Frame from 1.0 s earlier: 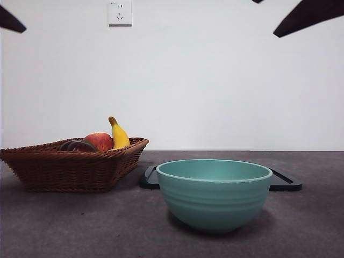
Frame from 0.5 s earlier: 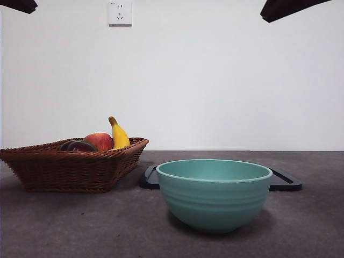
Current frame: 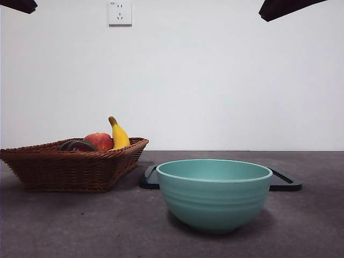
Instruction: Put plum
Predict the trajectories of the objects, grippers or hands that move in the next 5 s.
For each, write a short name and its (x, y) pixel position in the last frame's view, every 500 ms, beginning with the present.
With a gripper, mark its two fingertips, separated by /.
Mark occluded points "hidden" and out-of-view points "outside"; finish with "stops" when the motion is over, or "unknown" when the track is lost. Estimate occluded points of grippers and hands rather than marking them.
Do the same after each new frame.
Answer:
right gripper: (264, 19)/(261, 14) (264, 19)/(261, 14) (264, 19)/(261, 14) (264, 19)/(260, 14) (264, 19)/(260, 13) (277, 12)/(274, 6) outside outside outside outside outside

